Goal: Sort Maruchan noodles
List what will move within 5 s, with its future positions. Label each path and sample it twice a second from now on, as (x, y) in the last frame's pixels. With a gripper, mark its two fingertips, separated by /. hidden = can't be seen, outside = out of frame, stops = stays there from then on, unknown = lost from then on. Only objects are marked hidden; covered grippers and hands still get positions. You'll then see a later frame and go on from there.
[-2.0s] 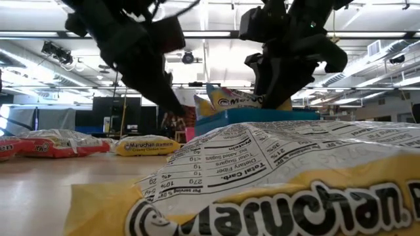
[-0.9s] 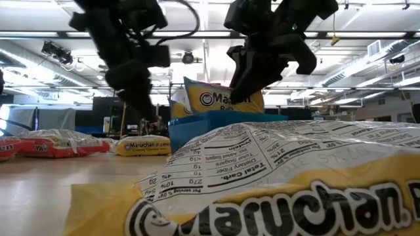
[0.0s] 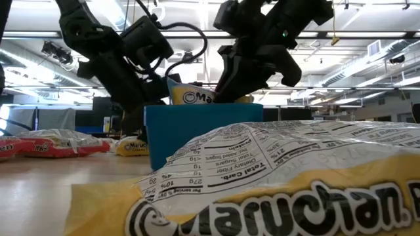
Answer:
teal plastic bin: (203, 137) (225, 136) stops
yellow Maruchan noodle soup packet: (212, 121) (229, 123) stops
yellow Maruchan noodle soup packet: (125, 144) (125, 144) (125, 144) (125, 144) (125, 144) (128, 139) (137, 112) (147, 85) (157, 53) (166, 21) (177, 3)
robot's left gripper: (180, 152)/(179, 156) (167, 145)/(167, 148) (163, 107)/(168, 107) (108, 128)/(111, 133) (88, 143)/(85, 151) (90, 147)/(90, 148) (112, 109)/(112, 109) (133, 67)/(133, 67) outside outside outside
robot's right gripper: (216, 105)/(213, 103) (232, 107)/(230, 106) (233, 78)/(227, 78) (276, 51)/(266, 58) (277, 44)/(268, 52) (284, 40)/(273, 49) (257, 44)/(248, 49) (241, 34)/(237, 37) (206, 41)/(207, 45) outside outside

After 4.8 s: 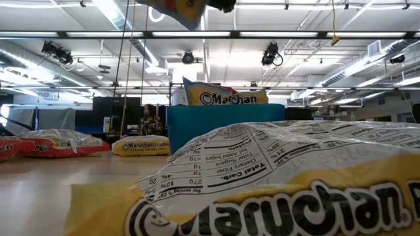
teal plastic bin: (225, 136) (225, 136) (225, 136) (232, 136) (248, 135) (264, 135) (276, 135) (257, 136) (253, 136) (257, 136) (262, 136)
yellow Maruchan noodle soup packet: (227, 121) (227, 121) (227, 121) (231, 121) (242, 121) (253, 121) (262, 121) hidden hidden hidden hidden
yellow Maruchan noodle soup packet: (172, 1) (184, 6) (196, 11) (213, 27) (239, 58) (265, 89) (281, 112) (255, 121) (242, 123) (247, 120) (255, 116)
robot's left gripper: outside outside outside (131, 34)/(131, 32) (147, 98)/(146, 96) (169, 128)/(167, 127) (186, 118)/(183, 115) (191, 121)/(189, 119) (196, 120)/(197, 119) (206, 110)/(209, 109) (215, 131)/(219, 131)
robot's right gripper: outside outside outside (211, 9)/(213, 19) (237, 25)/(236, 37) (261, 91)/(256, 96) (289, 135)/(281, 136) (260, 139)/(253, 135) (246, 97)/(241, 95) (252, 118)/(245, 117) (270, 114)/(258, 113)

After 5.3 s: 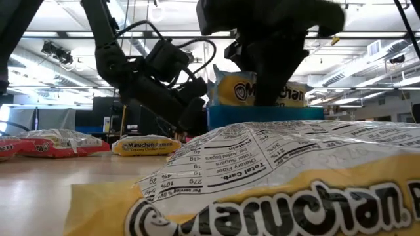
teal plastic bin: (265, 136) (264, 136) (265, 136) (268, 135) (258, 134) (250, 135) stops
yellow Maruchan noodle soup packet: (251, 120) (249, 121) (248, 121) (248, 120) (239, 121) (230, 121) stops
yellow Maruchan noodle soup packet: (260, 114) (258, 118) (256, 121) (255, 121) (248, 122) (237, 122) stops
robot's left gripper: (222, 142)/(225, 142) (224, 146)/(224, 146) (227, 137)/(227, 137) (216, 139)/(215, 139) (193, 125)/(192, 124) (165, 106)/(164, 107) (143, 116)/(145, 119) (139, 137)/(128, 145) (150, 140)/(139, 149) (152, 146)/(148, 150) (133, 139)/(133, 139)
robot's right gripper: (260, 113)/(251, 112) (263, 117)/(260, 115) (252, 117)/(249, 116) (249, 117)/(247, 116) (241, 115)/(238, 111) (230, 108)/(228, 105) (238, 63)/(236, 62) (272, 50)/(270, 49) (296, 80)/(293, 76) (291, 94)/(287, 89) (281, 94)/(278, 88)

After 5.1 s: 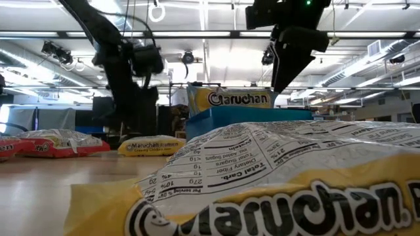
yellow Maruchan noodle soup packet: hidden hidden (159, 144) (159, 136) (158, 127) hidden hidden hidden hidden (233, 13) (243, 39)
robot's left gripper: (136, 130)/(136, 130) (148, 132)/(139, 138) (160, 137)/(149, 147) (150, 142)/(146, 145) (143, 127)/(143, 127) (141, 55)/(141, 54) outside outside outside (159, 39)/(153, 36) (159, 96)/(156, 95)
robot's right gripper: (277, 93)/(274, 87) (279, 92)/(277, 87) (280, 92)/(277, 88) (282, 92)/(279, 89) (274, 75)/(272, 72) (241, 2)/(243, 8) outside outside outside (240, 1)/(234, 10) (260, 84)/(252, 88)

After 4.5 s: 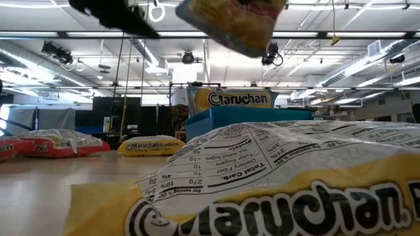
teal plastic bin: (249, 135) (248, 135) (248, 135) (250, 135) (254, 135) (258, 136) (267, 136) (278, 136) (286, 136) (279, 136) (271, 136)
yellow Maruchan noodle soup packet: (228, 121) (228, 121) (228, 121) (231, 121) (237, 122) hidden hidden hidden (269, 123) (263, 122) (257, 122)
yellow Maruchan noodle soup packet: (234, 122) (236, 122) (238, 122) (245, 122) (254, 122) hidden hidden hidden hidden hidden hidden
yellow Maruchan noodle soup packet: (233, 13) (243, 39) (253, 66) (266, 69) (279, 78) (266, 81) (264, 87) (283, 101) (295, 113) (282, 114) (268, 114)
yellow Maruchan noodle soup packet: hidden hidden (221, 125) (223, 125) (227, 124) hidden hidden hidden (256, 124) (252, 124) (248, 123)
robot's left gripper: (159, 39)/(153, 36) (159, 96)/(156, 95) (157, 108)/(154, 109) (158, 107)/(156, 108) (154, 106)/(147, 99) (194, 132)/(193, 129) (203, 125)/(203, 124) (204, 123)/(204, 120) (208, 119)/(208, 115) (207, 119)/(207, 116) (211, 109)/(211, 100)
robot's right gripper: (240, 1)/(234, 10) (260, 84)/(252, 88) (267, 99)/(257, 101) (279, 79)/(267, 82) (297, 96)/(283, 98) (278, 99)/(264, 101) (273, 91)/(263, 94) (311, 108)/(299, 110) (292, 122)/(278, 125) (276, 87)/(259, 94) (342, 99)/(321, 95)

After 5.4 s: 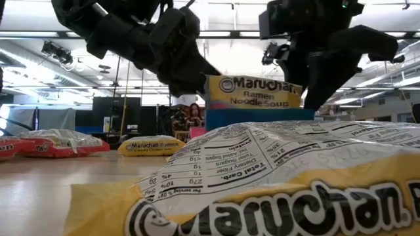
teal plastic bin: (259, 136) (258, 136) (258, 136) (239, 137) (221, 137) (203, 137) (187, 138) (176, 138) (184, 138) (203, 137) (219, 137)
yellow Maruchan noodle soup packet: hidden hidden hidden hidden hidden (215, 119) hidden (184, 119) (184, 119) hidden hidden
yellow Maruchan noodle soup packet: (255, 115) (253, 115) (254, 113) (236, 115) (219, 117) (199, 117) (180, 116) (171, 116) (178, 115) (197, 113) (211, 114)
robot's left gripper: (224, 91)/(226, 82) (191, 105)/(192, 102) (224, 97)/(225, 94) (202, 94)/(202, 94) (163, 106)/(161, 104) (179, 116)/(177, 113) (155, 112)/(153, 110) (142, 97)/(137, 93) (140, 139)/(136, 139) (158, 140)/(153, 139) (169, 139)/(165, 138)
robot's right gripper: (305, 116)/(288, 110) (329, 117)/(309, 110) (310, 113)/(290, 109) (331, 118)/(312, 112) (304, 143)/(292, 135) (257, 134)/(251, 128) (259, 134)/(252, 129) (258, 134)/(252, 129) (259, 134)/(253, 129) (283, 130)/(274, 128) (296, 135)/(285, 133)

